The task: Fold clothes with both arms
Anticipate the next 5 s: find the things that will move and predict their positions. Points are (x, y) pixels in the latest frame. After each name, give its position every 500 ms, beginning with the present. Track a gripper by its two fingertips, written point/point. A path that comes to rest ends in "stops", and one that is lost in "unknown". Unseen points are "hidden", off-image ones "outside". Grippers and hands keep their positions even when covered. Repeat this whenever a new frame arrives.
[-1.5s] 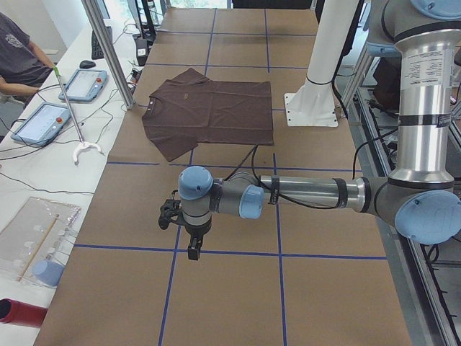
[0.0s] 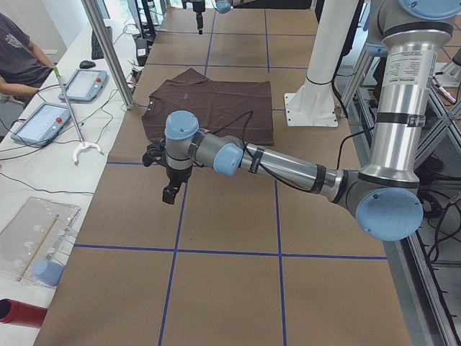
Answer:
robot's left gripper: (171, 202)/(184, 183) (168, 194)/(180, 175) (168, 192)/(180, 173) (168, 191)/(180, 172) (166, 190)/(179, 172) (164, 187)/(177, 169) stops
robot's right gripper: (201, 37)/(200, 32) (189, 62)/(190, 56) (189, 71)/(191, 64) (190, 72)/(192, 66) (191, 74)/(193, 67) (192, 74)/(193, 68) (192, 74)/(192, 70) (189, 72)/(189, 72) (182, 74)/(182, 74) (180, 83)/(180, 83) (180, 86)/(180, 85)

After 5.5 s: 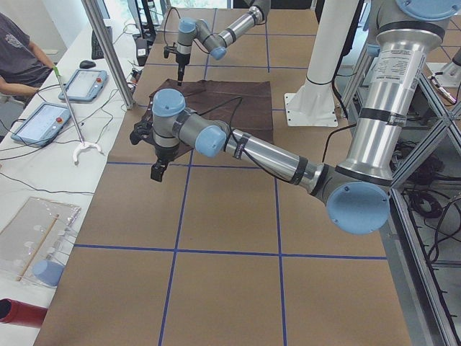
robot's left gripper: (159, 178)/(171, 160) (164, 155)/(171, 138) (164, 157)/(167, 140) (171, 159)/(173, 143) (172, 162)/(174, 147) (171, 166)/(173, 151) (171, 166)/(172, 153) (170, 162)/(171, 153) (169, 157)/(170, 153) (165, 140)/(165, 139) (167, 120)/(167, 120)
robot's right gripper: (180, 86)/(181, 80) (191, 65)/(193, 57) (208, 44)/(208, 36) (212, 41)/(212, 34) stops

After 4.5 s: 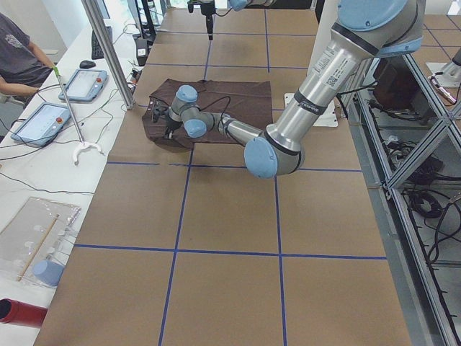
robot's left gripper: (165, 138)/(165, 138) (168, 119)/(168, 119) (177, 114)/(177, 113) (179, 114)/(178, 108) (190, 118)/(189, 103) (206, 113)/(208, 100) (213, 114)/(216, 100) stops
robot's right gripper: (212, 41)/(212, 35) (212, 41)/(212, 35) (212, 41)/(212, 35) (212, 41)/(212, 35) (216, 45)/(217, 38) (236, 69)/(238, 63) (258, 85)/(260, 78) (263, 85)/(265, 77) (266, 86)/(268, 78) (267, 86)/(268, 82) (268, 86)/(269, 82)

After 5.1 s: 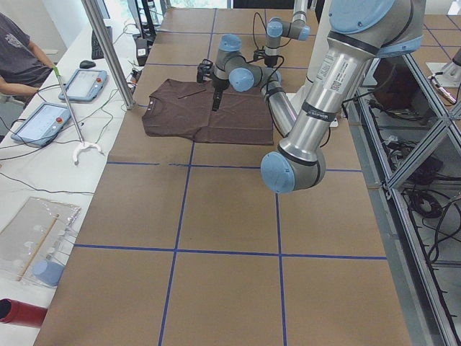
robot's left gripper: (214, 111)/(217, 97) (214, 110)/(217, 96) (214, 110)/(217, 96) (214, 110)/(217, 96) (214, 110)/(217, 96) (232, 117)/(230, 103) (264, 129)/(257, 116) (277, 141)/(269, 129) (276, 146)/(268, 134) (276, 148)/(268, 137) (275, 147)/(269, 139)

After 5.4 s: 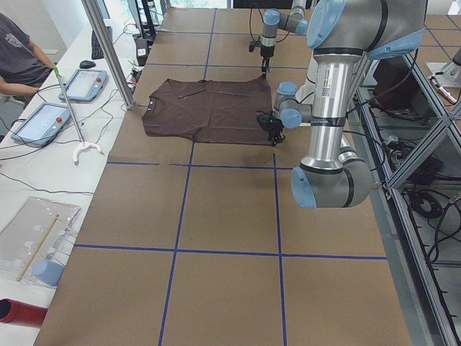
dark brown T-shirt: (210, 110) (210, 109) (210, 108) (216, 108) (223, 107) (217, 108) (208, 109) (200, 109) (198, 110) stops
robot's left gripper: (273, 146)/(270, 141) (271, 141)/(271, 141) (272, 135)/(271, 134) (283, 123)/(283, 123) (287, 117)/(287, 117) (255, 112)/(255, 111) (216, 116)/(216, 116) (190, 129)/(190, 129) (180, 126)/(180, 126) (173, 126)/(173, 126) (167, 126)/(167, 126)
robot's right gripper: (264, 78)/(264, 78) (264, 78)/(264, 78) (265, 73)/(265, 73) (274, 63)/(274, 63) (273, 62)/(273, 62) (244, 60)/(244, 60) (214, 61)/(214, 60) (199, 63)/(199, 63) (188, 65)/(188, 65) (184, 65)/(185, 65) (181, 69)/(181, 69)

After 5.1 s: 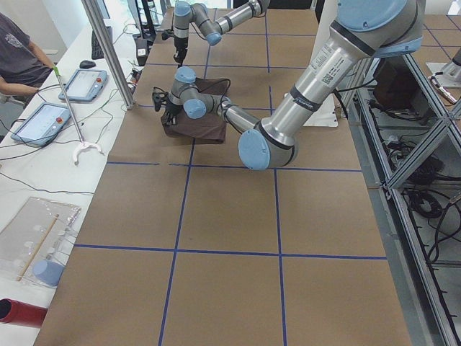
dark brown T-shirt: (195, 110) (195, 111) (195, 111) (195, 111) (195, 111) (195, 111) (195, 111) (202, 108) (210, 106) (226, 102) (242, 98)
robot's left gripper: (167, 126)/(167, 126) (166, 123)/(166, 123) (167, 126)/(165, 114) (171, 121)/(168, 106) (177, 117)/(174, 102) (178, 115)/(176, 99) (179, 114)/(176, 98) (179, 112)/(176, 96) (179, 108)/(177, 93) (185, 104)/(183, 88) (198, 104)/(196, 89)
robot's right gripper: (181, 69)/(181, 69) (180, 69)/(180, 69) (180, 71)/(184, 68) (201, 76)/(207, 71) (218, 79)/(223, 74) (223, 85)/(227, 78) (225, 86)/(227, 81) (227, 83)/(227, 82) (248, 78)/(248, 78) (286, 81)/(286, 81) (291, 80)/(292, 77)

